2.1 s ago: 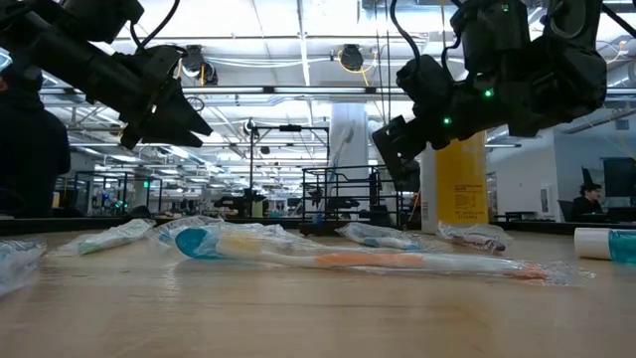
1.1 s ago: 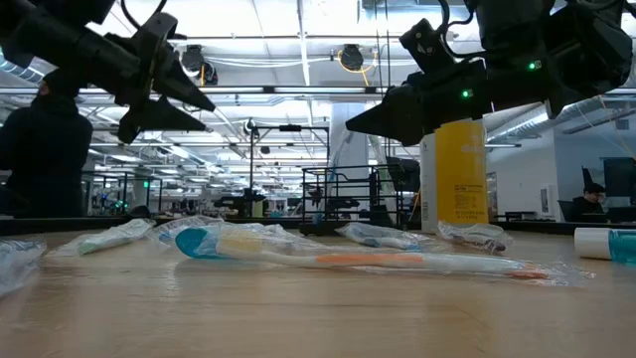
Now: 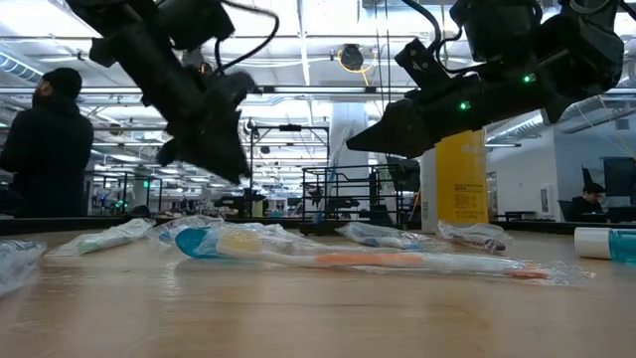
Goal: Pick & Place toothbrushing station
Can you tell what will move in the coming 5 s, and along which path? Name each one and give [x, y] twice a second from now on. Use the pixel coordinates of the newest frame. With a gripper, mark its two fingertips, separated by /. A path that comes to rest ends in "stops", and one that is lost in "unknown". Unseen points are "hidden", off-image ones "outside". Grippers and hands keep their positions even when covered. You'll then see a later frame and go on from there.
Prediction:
small blue mouthwash bottle with white cap: [203, 242] [203, 242] [203, 242] [203, 242] [196, 240] [190, 239] [185, 238] [187, 242] [188, 245] [189, 245] [197, 241]
robot's left gripper: [245, 181]/[253, 174] [257, 167]/[263, 155] [270, 179]/[275, 161] [265, 206]/[271, 187] [254, 218]/[263, 207] [250, 251]/[261, 241] [246, 242]/[251, 236] [249, 177]/[248, 172] [225, 200]/[194, 204] [215, 226]/[172, 234] [215, 239]/[168, 251]
robot's right gripper: [350, 145]/[359, 141] [350, 145]/[359, 141] [350, 145]/[359, 141] [352, 151]/[361, 147] [353, 152]/[361, 148] [353, 154]/[362, 150] [353, 155]/[362, 151] [353, 155]/[362, 151] [354, 159]/[363, 154] stops

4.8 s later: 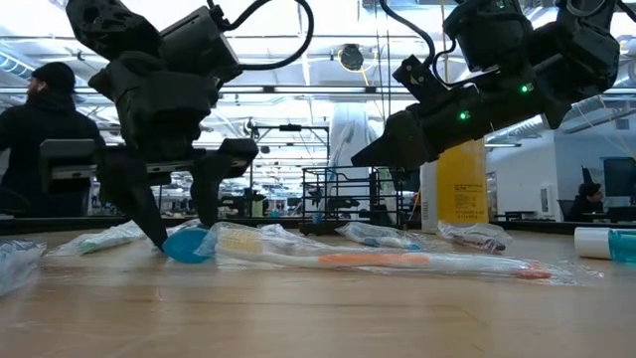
small blue mouthwash bottle with white cap: [190, 245] [207, 236] [225, 227] [273, 168] [307, 127] [304, 119] [305, 111] [317, 96] [325, 86] stops
wrapped orange and white toothbrush: [388, 259] [403, 259] [418, 259] stops
robot's left gripper: [212, 241]/[166, 252] [205, 243]/[174, 250] [215, 234]/[192, 243] [266, 154]/[253, 167] [302, 105]/[294, 120] [284, 108]/[276, 123] [297, 90]/[290, 105] [304, 87]/[298, 102] [309, 78]/[304, 92] stops
robot's right gripper: [355, 161]/[364, 158] [355, 162]/[365, 159] [355, 162]/[364, 159] [337, 137]/[342, 153] [334, 126]/[339, 145] [337, 140]/[346, 155] [333, 118]/[338, 141] [329, 78]/[334, 103] [330, 79]/[333, 98] [331, 86]/[333, 96] [331, 90]/[333, 100]

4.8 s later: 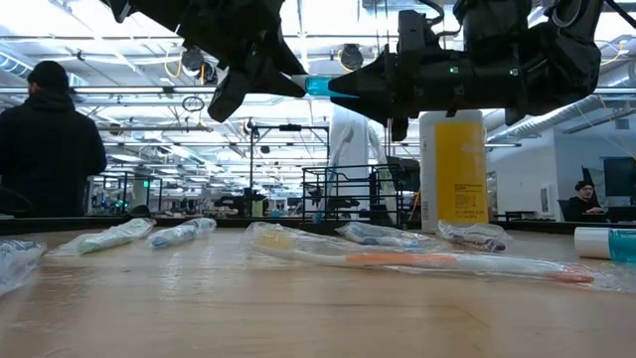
small blue mouthwash bottle with white cap: [325, 86] [324, 87] [324, 89] [322, 92] [320, 87] [320, 84] [320, 83] [320, 83] [325, 92] [334, 108] [340, 127]
robot's left gripper: [309, 77]/[306, 91] [307, 81]/[305, 94] [310, 76]/[306, 98] [295, 27]/[295, 36] [279, 45]/[271, 34] [297, 96]/[296, 82] [309, 87]/[308, 72] [308, 84]/[308, 76] [313, 83]/[313, 75] [319, 65]/[319, 64] [339, 123]/[335, 126]
robot's right gripper: [331, 90]/[333, 99] [331, 90]/[333, 99] [331, 91]/[333, 100] [331, 98]/[332, 104] [331, 91]/[331, 98] [331, 87]/[331, 93] [331, 87]/[331, 93] [331, 87]/[331, 93] [339, 118]/[340, 124] [412, 166]/[405, 166] [416, 170]/[408, 170]

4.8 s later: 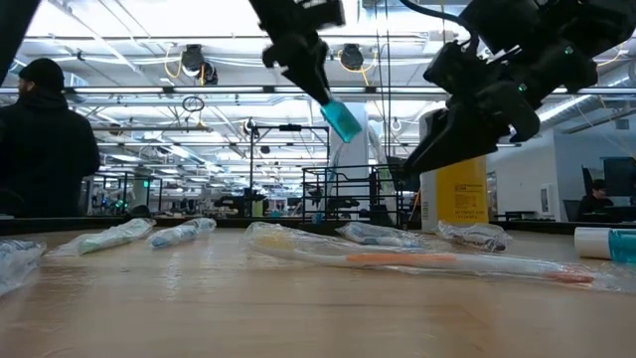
small blue mouthwash bottle with white cap: [339, 117] [341, 141] [343, 164] [344, 173] [347, 179] [349, 185] stops
robot's left gripper: [330, 103]/[326, 105] [339, 148]/[334, 151] [334, 155]/[327, 158] [343, 151]/[335, 155] [348, 152]/[340, 157] [343, 169]/[332, 174] [346, 170]/[332, 175] [354, 166]/[341, 172] stops
robot's right gripper: [415, 168]/[407, 168] [432, 192]/[423, 190] [429, 182]/[421, 182] [428, 180]/[420, 180] stops

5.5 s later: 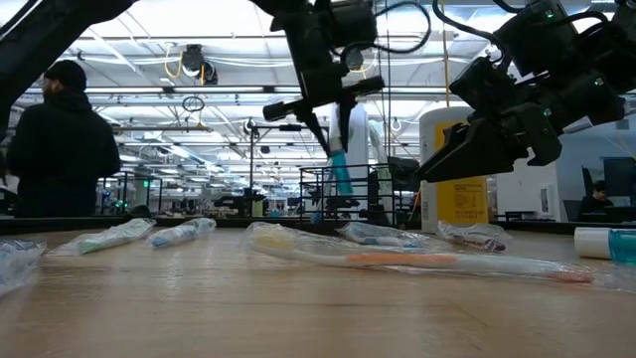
small blue mouthwash bottle with white cap: [340, 167] [343, 170] [343, 174] [335, 176] [331, 178] [334, 176] [344, 173] [340, 190] [337, 197] stops
robot's left gripper: [342, 153]/[328, 157] [340, 160]/[326, 164] [347, 157]/[333, 162] [334, 162]/[320, 165] [329, 163]/[315, 165] [335, 160]/[321, 163] [348, 157]/[334, 161] [334, 176]/[320, 179] [342, 172]/[322, 177] [346, 166]/[320, 173] [334, 82]/[322, 90]

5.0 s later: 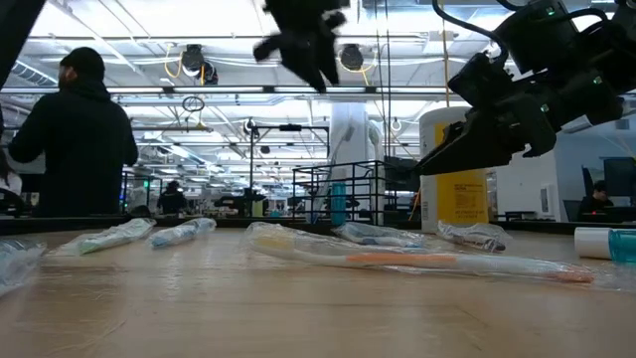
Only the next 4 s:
wrapped pink and white toothbrush: [474, 237] [474, 237] [474, 237] [474, 237] [473, 238] [472, 237] [469, 225] [465, 197] [461, 168]
robot's left gripper: [334, 82]/[322, 90] [259, 34]/[259, 28] [252, 86]/[255, 79] [257, 90]/[261, 83] [257, 90]/[261, 83] [257, 90]/[261, 83] [257, 90]/[261, 83] [259, 88]/[263, 76] [279, 39]/[278, 19]
robot's right gripper: [421, 169]/[415, 171] [408, 140]/[406, 152] [440, 172]/[448, 183] [449, 218]/[465, 226] [431, 213]/[446, 223] [427, 214]/[443, 225] [424, 229]/[437, 236] [423, 224]/[424, 224] [411, 138]/[411, 138]

